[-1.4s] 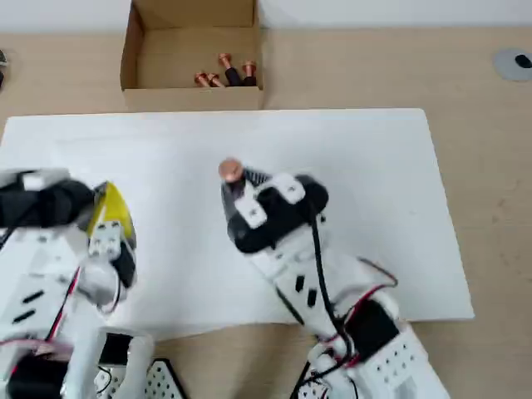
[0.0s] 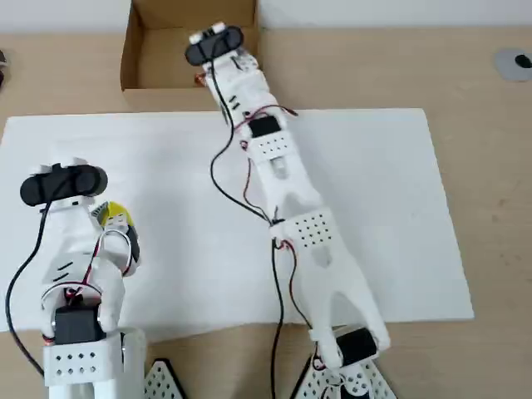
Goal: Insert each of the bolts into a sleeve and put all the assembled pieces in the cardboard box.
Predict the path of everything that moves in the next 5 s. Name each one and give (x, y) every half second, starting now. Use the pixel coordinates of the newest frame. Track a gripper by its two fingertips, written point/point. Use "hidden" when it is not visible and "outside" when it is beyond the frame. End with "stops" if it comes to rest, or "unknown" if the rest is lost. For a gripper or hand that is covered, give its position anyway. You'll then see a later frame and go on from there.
left gripper: (103, 205)/(111, 202) (103, 209)/(111, 206) (106, 216)/(113, 214) (108, 224)/(115, 221) (109, 231)/(117, 229) (112, 240)/(120, 238) (117, 252)/(125, 249) stops
right gripper: (213, 67)/(229, 60) (224, 65)/(246, 58) (226, 59)/(251, 51) (247, 80)/(274, 72) (280, 123)/(309, 116) (320, 191)/(340, 184) (317, 238)/(331, 232) (316, 247)/(327, 242) stops

